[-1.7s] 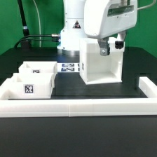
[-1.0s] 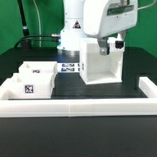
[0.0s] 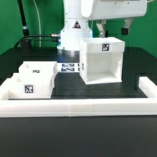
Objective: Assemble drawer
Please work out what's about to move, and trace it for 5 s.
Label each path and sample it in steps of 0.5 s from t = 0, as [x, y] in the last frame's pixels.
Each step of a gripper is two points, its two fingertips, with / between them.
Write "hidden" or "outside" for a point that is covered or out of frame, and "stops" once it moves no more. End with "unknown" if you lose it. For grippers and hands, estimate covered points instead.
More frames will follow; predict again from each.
white drawer housing box: [102, 60] [102, 60] [102, 60] [102, 60] [102, 60] [102, 61] [102, 65] [103, 72] [106, 74] [109, 71] [113, 69]
gripper: [106, 37]/[123, 35] [106, 36]/[126, 35] [112, 40]/[131, 39] [110, 47]/[129, 46] [115, 47]/[124, 47] [119, 47]/[120, 47] [119, 49]/[120, 49] [123, 57]/[124, 57] [125, 58]/[127, 58] [128, 58]/[129, 58] [133, 57]/[134, 57]

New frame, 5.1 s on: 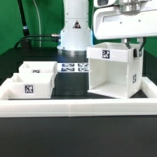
white drawer housing box: [116, 69] [118, 68] [125, 68] [129, 71] [133, 74] [135, 76] stops
gripper: [134, 56]/[135, 56] [128, 56]/[129, 56] [128, 57]/[128, 57] [128, 59]/[129, 59] [134, 63]/[135, 64] [137, 65]/[137, 66] [135, 64]/[140, 66] [134, 63]/[143, 66] [124, 46]/[139, 44] [117, 47]/[140, 45] [96, 42]/[126, 37]

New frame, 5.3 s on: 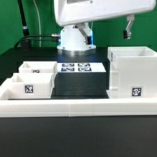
small white drawer with knob: [31, 86] [31, 86] [31, 86] [31, 86] [31, 86] [31, 86] [31, 86] [31, 86] [31, 86] [31, 85] [35, 83]
gripper: [89, 44]/[119, 40] [56, 50]/[84, 49] [54, 51]/[82, 50] [38, 64]/[65, 63] [38, 65]/[64, 64] [36, 75]/[61, 74] [39, 83]/[64, 83] [37, 86]/[61, 86] [42, 86]/[59, 87] [50, 87]/[52, 87] [50, 86]/[52, 86]

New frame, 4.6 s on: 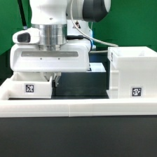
small white drawer with knob: [31, 85] [35, 83] [38, 82] [40, 82] [42, 82] [49, 84] [56, 86] [65, 87] [75, 89] [82, 90] [82, 90]
gripper: [50, 87]/[52, 87] [51, 86]/[53, 86] [58, 78]/[60, 78] [58, 79]/[59, 79] [54, 81]/[56, 80] [56, 81]/[57, 80] [54, 81]/[55, 80] [63, 82]/[63, 82] [68, 84]/[69, 83] [79, 84]/[79, 83] [79, 85]/[79, 84]

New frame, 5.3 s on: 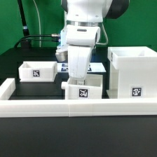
small white drawer with knob: [84, 89] [80, 90] [82, 90] [88, 90] [90, 91] [92, 91] [96, 91] stops
gripper: [80, 85]/[80, 85] [75, 85]/[75, 85] [77, 85]/[77, 85] [81, 85]/[81, 85] [82, 85]/[82, 85] [82, 86]/[81, 86] [88, 86]/[88, 85] [89, 87]/[88, 86] [90, 87]/[90, 87] stops

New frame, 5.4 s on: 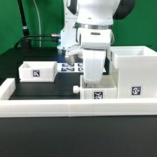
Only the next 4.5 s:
small white drawer with knob: [97, 91] [98, 91] [99, 91] [101, 91] [100, 91] [100, 91] [100, 91] [100, 91] [100, 91] [101, 91]
gripper: [90, 87]/[90, 87] [90, 87]/[89, 87] [90, 87]/[90, 87] [93, 87]/[93, 87] [91, 87]/[90, 84] [89, 77]/[89, 69] [65, 70]/[66, 63] [55, 82]/[56, 73] [60, 91]/[62, 80] [76, 92]/[78, 81]

